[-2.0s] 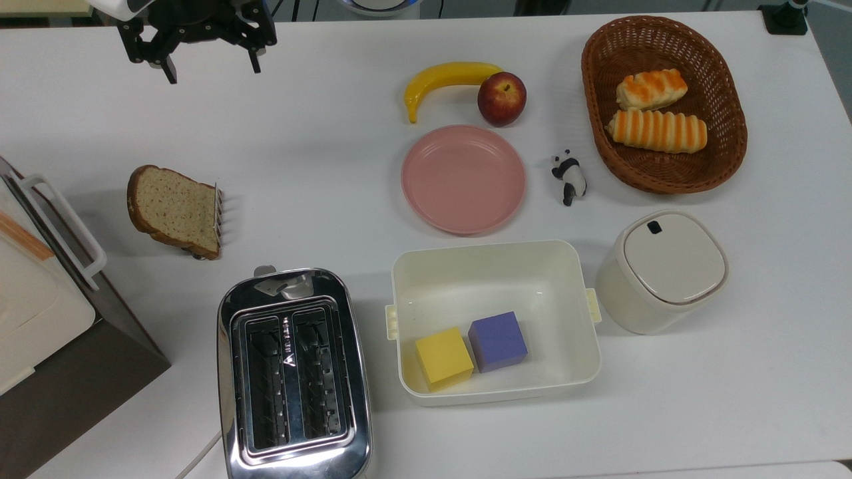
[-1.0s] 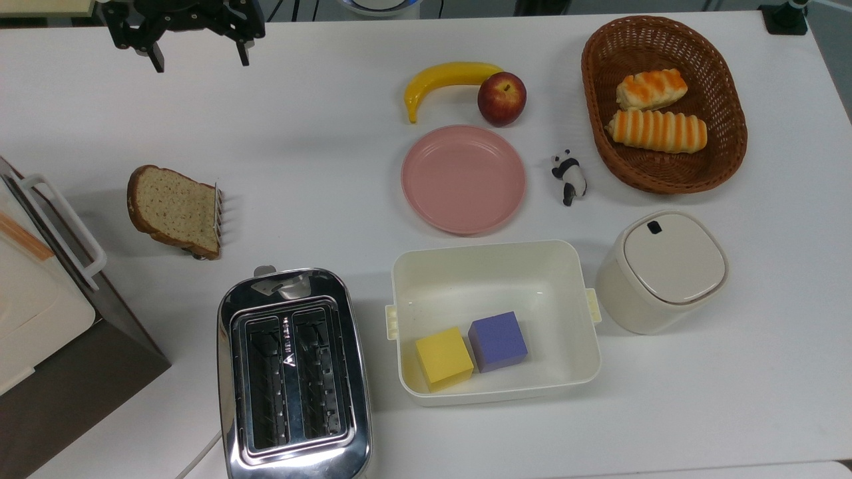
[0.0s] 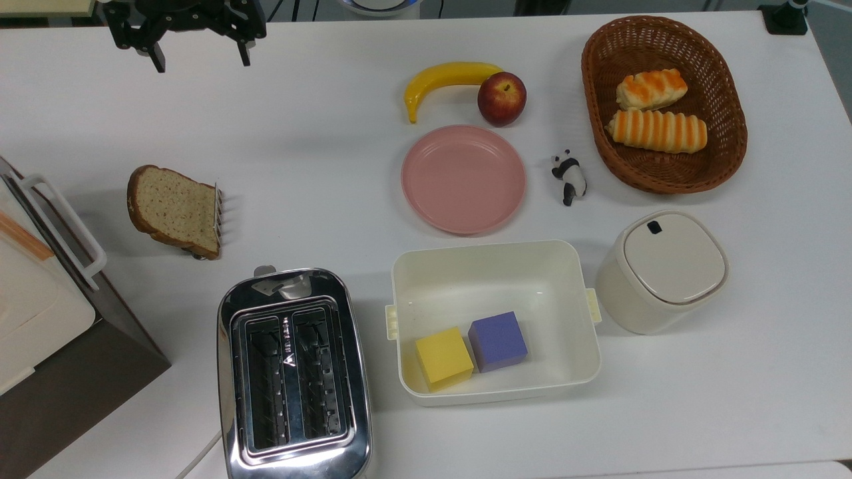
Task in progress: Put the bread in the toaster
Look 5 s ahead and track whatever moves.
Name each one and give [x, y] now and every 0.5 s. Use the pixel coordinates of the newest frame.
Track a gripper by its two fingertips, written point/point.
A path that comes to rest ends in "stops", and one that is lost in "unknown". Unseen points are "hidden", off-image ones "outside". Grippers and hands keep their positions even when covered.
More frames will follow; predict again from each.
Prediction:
slice of brown bread: [174, 210] [174, 210] [174, 210] [174, 210] [174, 210] [174, 210] [174, 210] [171, 213] [163, 217] [166, 229] [188, 271]
gripper: [166, 66]/[244, 61] [169, 68]/[247, 62] [175, 70]/[253, 64] [164, 67]/[242, 63] [94, 66]/[170, 71] [101, 140]/[164, 145] [117, 181]/[168, 187] [141, 189]/[148, 190] [137, 187]/[144, 188] [129, 180]/[136, 180] [158, 214]/[167, 213]

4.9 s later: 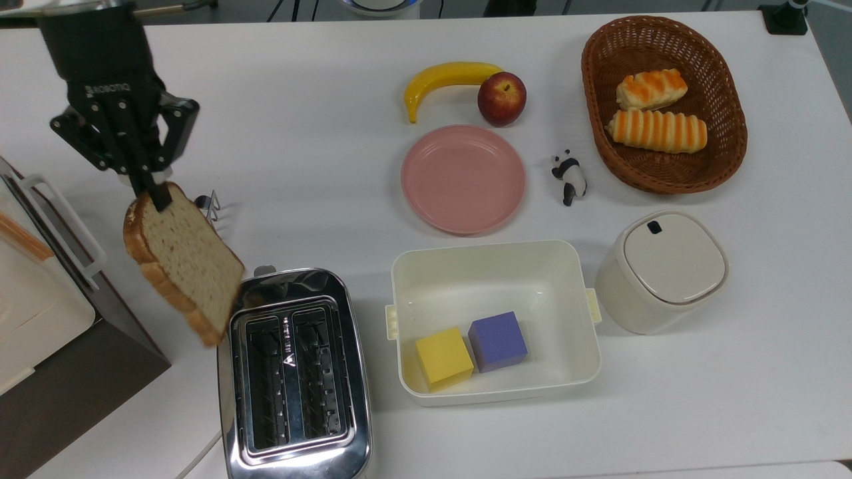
slice of brown bread: [184, 262] [208, 311] [228, 342] [230, 341] [228, 348] [236, 362] [240, 367] [240, 367] [240, 367] [240, 367] [260, 375]
gripper: [152, 207]/[160, 207] [181, 251]/[191, 251] [196, 286]/[205, 285] [201, 291]/[210, 290] [203, 293]/[221, 291] [172, 264]/[253, 252] [194, 169]/[277, 150] [199, 171]/[280, 152] [168, 250]/[250, 239] [164, 291]/[247, 284] [228, 308]/[311, 295]

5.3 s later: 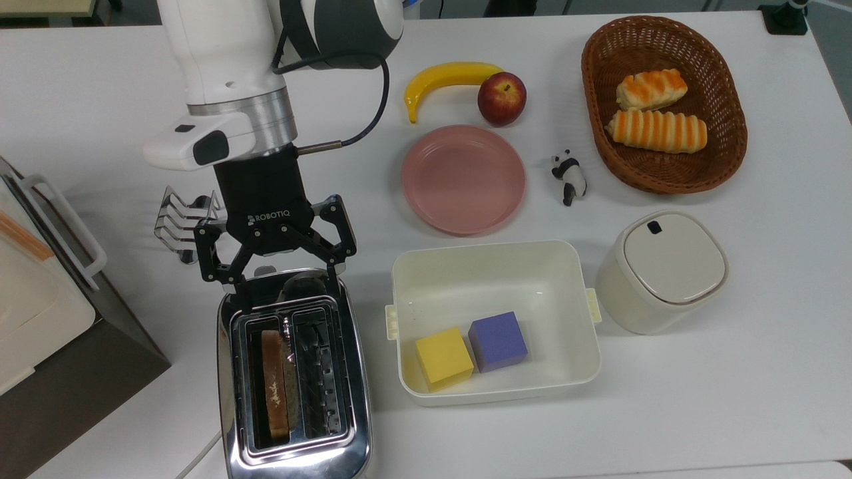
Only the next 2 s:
gripper: [251, 312]/[334, 297] [237, 302]/[323, 288] [246, 242]/[328, 221] [242, 146]/[319, 124] [221, 113]/[295, 93]

